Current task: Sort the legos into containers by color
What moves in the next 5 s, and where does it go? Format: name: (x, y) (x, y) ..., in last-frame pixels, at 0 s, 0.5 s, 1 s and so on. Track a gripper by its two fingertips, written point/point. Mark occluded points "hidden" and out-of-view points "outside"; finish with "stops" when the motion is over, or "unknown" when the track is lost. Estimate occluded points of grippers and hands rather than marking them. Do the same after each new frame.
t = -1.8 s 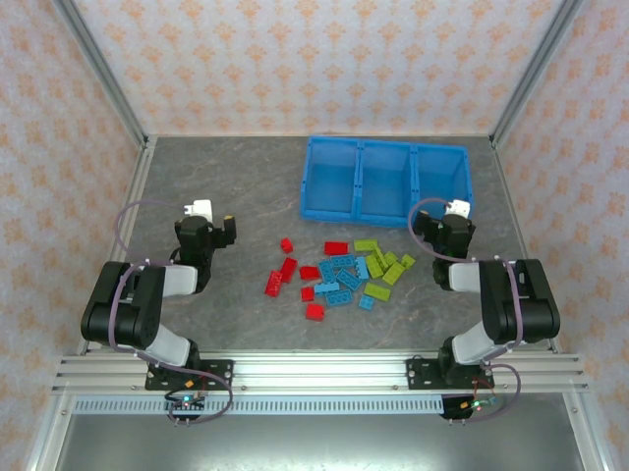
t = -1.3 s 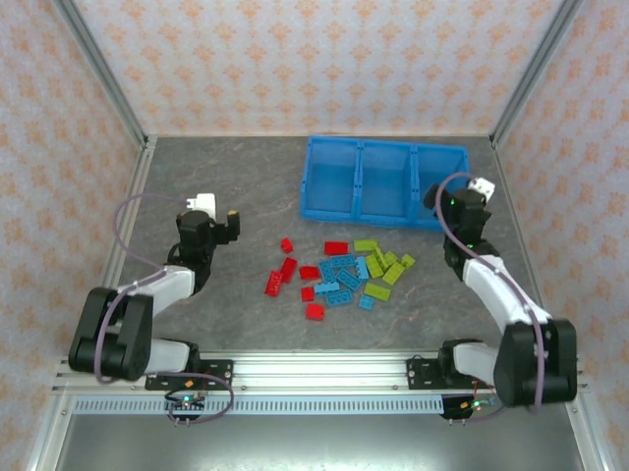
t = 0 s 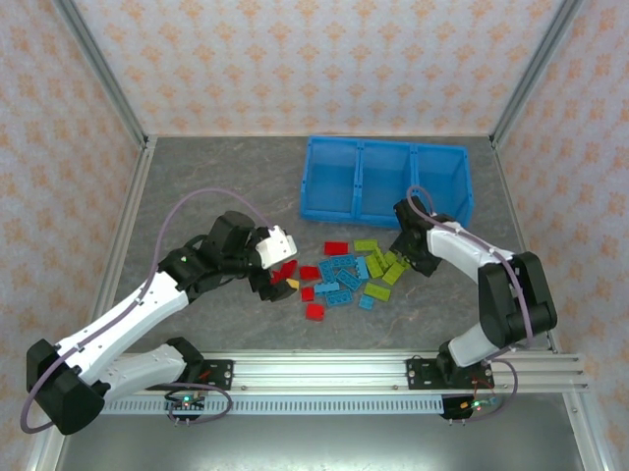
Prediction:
small green brick: (405, 261) hidden hidden (429, 210) hidden hidden (429, 210) (429, 210) (429, 210) hidden hidden
small green brick: (390, 258) (391, 257) (391, 257) (391, 257) (391, 257) (394, 256) hidden hidden hidden hidden (446, 196)
long green brick: (380, 258) (380, 258) (380, 258) (380, 258) (380, 258) (383, 259) (385, 257) (405, 230) (433, 187) (432, 184) (429, 188)
robot's left gripper: (283, 246)/(297, 282) (285, 247)/(298, 283) (279, 241)/(294, 277) (269, 232)/(289, 267) (265, 230)/(286, 264) stops
robot's right gripper: (403, 251)/(424, 266) (416, 252)/(423, 258) (457, 178)/(462, 185) (439, 177)/(449, 194) (385, 212)/(405, 218) (386, 257)/(406, 264) (383, 253)/(397, 259) (404, 238)/(415, 244) (442, 187)/(451, 197) (439, 170)/(454, 186) (393, 248)/(415, 260)

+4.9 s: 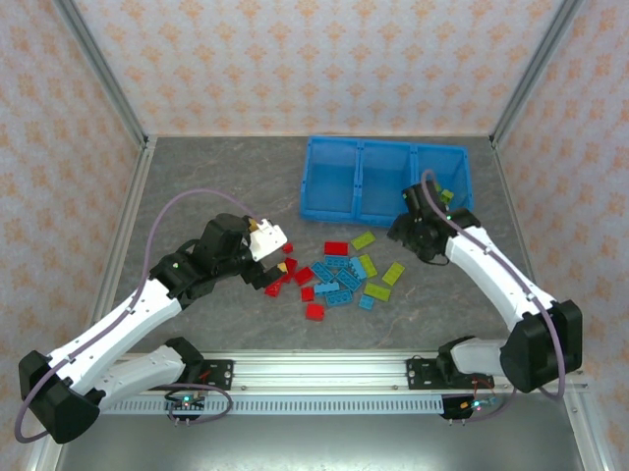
long green brick: (393, 273) (393, 273) (391, 275) hidden hidden (438, 203) hidden hidden hidden hidden hidden
robot's left gripper: (261, 229)/(282, 263) (260, 229)/(282, 263) (258, 230)/(280, 264) (258, 230)/(280, 264) (258, 230)/(279, 264) (257, 229)/(281, 259) (271, 239)/(298, 248) (281, 242)/(297, 240) (286, 242)/(293, 240) (287, 207)/(293, 206) (322, 162)/(328, 162)
robot's right gripper: (399, 233)/(419, 245) (387, 270)/(410, 280) (388, 272)/(399, 277) (430, 214)/(439, 221) (433, 189)/(444, 199) (419, 168)/(435, 181) (362, 170)/(383, 181) (363, 183)/(384, 193) (358, 191)/(379, 200) (359, 191)/(381, 200) (369, 189)/(390, 200)

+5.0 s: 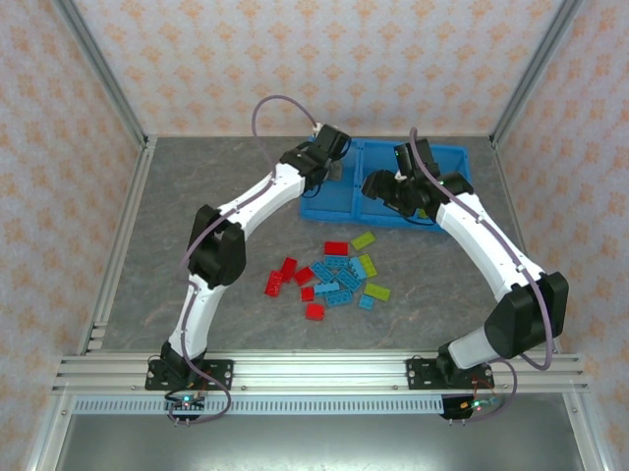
long red brick: (336, 248) (336, 248) (336, 248) (336, 248) hidden hidden (332, 177) stops
robot's left gripper: (322, 162)/(329, 163) (293, 154)/(311, 156) (247, 203)/(273, 226) (258, 214)/(281, 246) (260, 217)/(282, 251) (255, 215)/(279, 248) (256, 216)/(279, 248) (260, 218)/(282, 250) stops
robot's right gripper: (369, 189)/(390, 200) (363, 197)/(385, 207) (324, 252)/(354, 255) (324, 249)/(350, 250) (330, 221)/(349, 222) (324, 152)/(344, 157) (329, 159)/(356, 165) (325, 243)/(350, 246) (327, 259)/(349, 264) (324, 257)/(348, 261) (327, 259)/(341, 261)

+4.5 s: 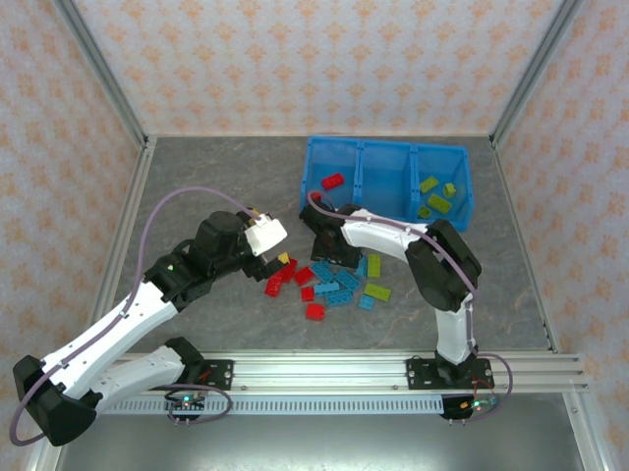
long blue brick: (334, 261) hidden hidden hidden hidden (371, 186) (371, 186) (371, 186) (371, 186) (370, 186) hidden
long blue brick: (361, 266) (363, 266) (364, 265) (366, 265) (366, 265) (366, 265) (365, 266) (362, 255) (363, 234) (382, 207) hidden
robot's right gripper: (324, 257)/(348, 261) (327, 259)/(341, 261) (352, 213)/(360, 216) (383, 147)/(391, 153) (382, 160)/(399, 169) (354, 245)/(374, 247) (355, 259)/(373, 261) (355, 262)/(366, 263) (369, 210)/(374, 211) (387, 154)/(394, 157) (387, 169)/(401, 176)

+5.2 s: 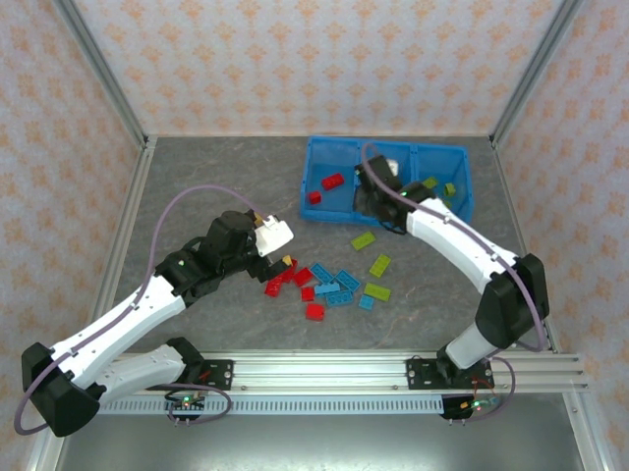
long green brick: (363, 240) (363, 240) (362, 239) hidden hidden hidden hidden (439, 192) stops
robot's right gripper: (363, 199)/(380, 201) (354, 237)/(375, 237) (353, 232)/(373, 239) (365, 245)/(374, 249) (415, 184)/(422, 190) (435, 168)/(449, 178) (426, 182)/(443, 196) (370, 254)/(393, 261) (376, 271)/(387, 274) (396, 225)/(404, 229) (442, 174)/(450, 179)

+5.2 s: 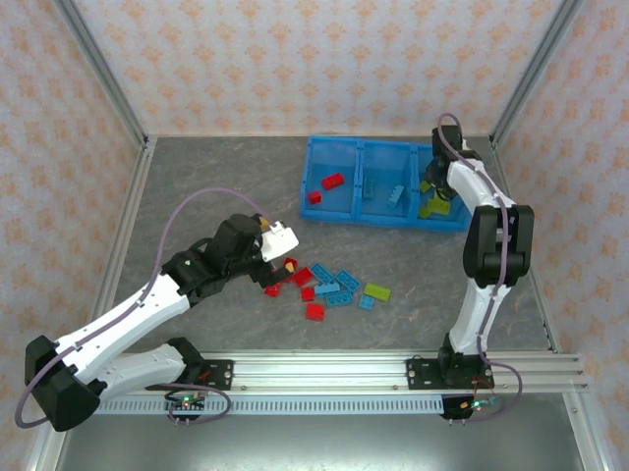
long red brick: (274, 284) (274, 284) (274, 284) (277, 274) (284, 251) hidden hidden (333, 197) stops
robot's left gripper: (269, 227)/(289, 262) (263, 224)/(285, 257) (260, 235)/(292, 245) (266, 279)/(280, 282) (272, 270)/(281, 272) (324, 186)/(333, 190) (326, 173)/(341, 179) (299, 187)/(318, 193) (289, 250)/(305, 255) (287, 259)/(299, 263) (278, 260)/(294, 265)
robot's right gripper: (437, 179)/(449, 187) (406, 165)/(425, 177) (355, 177)/(376, 183) (351, 181)/(372, 187) (352, 184)/(373, 190) (363, 220)/(384, 226) (363, 214)/(385, 218) (362, 211)/(384, 216) (360, 212)/(381, 218) stops

